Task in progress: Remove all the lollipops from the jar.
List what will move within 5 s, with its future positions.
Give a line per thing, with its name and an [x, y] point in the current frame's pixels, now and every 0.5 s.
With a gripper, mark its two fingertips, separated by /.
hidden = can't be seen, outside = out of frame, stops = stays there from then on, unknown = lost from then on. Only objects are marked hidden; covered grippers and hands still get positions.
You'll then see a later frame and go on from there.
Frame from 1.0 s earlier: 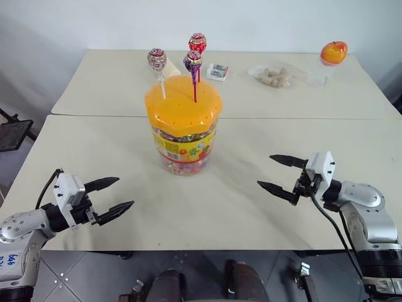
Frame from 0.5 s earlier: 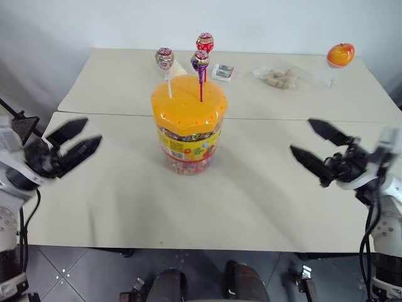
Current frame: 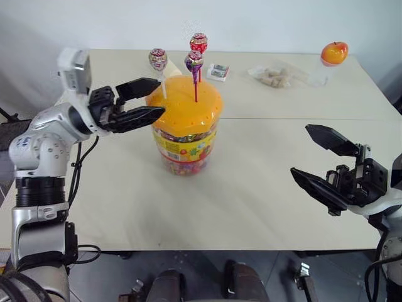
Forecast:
pink lollipop with white stick: [159, 69] [164, 67] [84, 21] [87, 179] [93, 191] [98, 203] [99, 205] [97, 203] [99, 201] stops
purple lollipop: [194, 71] [199, 72] [192, 73] [203, 71] [196, 71] [188, 72] [187, 72] [190, 58] [305, 120] [312, 168] [302, 166]
red lollipop: [199, 53] [201, 53] [195, 53] [205, 53] [199, 53] [192, 53] [190, 53] [192, 54] [193, 53] [196, 54] [198, 54]
left gripper: [161, 82]/[166, 109] [171, 86]/[174, 89] [89, 12]/[91, 15] [90, 191]/[92, 192] [97, 157]/[101, 164] [104, 124]/[109, 136] [115, 121]/[121, 134] [113, 120]/[117, 134] [136, 147]/[139, 169] [143, 155]/[144, 178] [111, 113]/[116, 125]
right gripper: [305, 126]/[291, 169] [306, 121]/[291, 163] [276, 130]/[272, 183] [241, 179]/[251, 228] [231, 134]/[230, 177] [220, 88]/[208, 125] [190, 85]/[177, 109] [187, 82]/[185, 86] [306, 134]/[304, 137] [320, 176]/[311, 185] [241, 84]/[229, 101]

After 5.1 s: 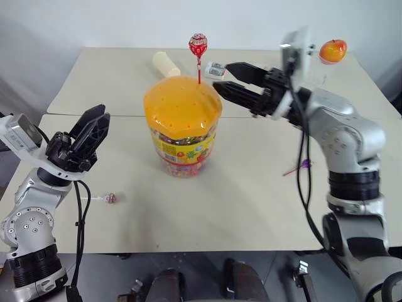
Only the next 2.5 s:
purple lollipop: [300, 166] [290, 165] [294, 165] stops
red lollipop: [199, 54] [190, 50] [246, 79] [304, 126] [305, 193] [306, 209]
left gripper: [104, 105]/[110, 115] [109, 108]/[114, 117] [129, 136]/[133, 151] [153, 166]/[155, 188] [164, 177]/[165, 199] [156, 174]/[160, 194]
right gripper: [225, 66]/[212, 84] [194, 68]/[187, 76] [250, 95]/[247, 99] [312, 136]/[309, 140] [320, 185]/[315, 196] [312, 161]/[300, 190]

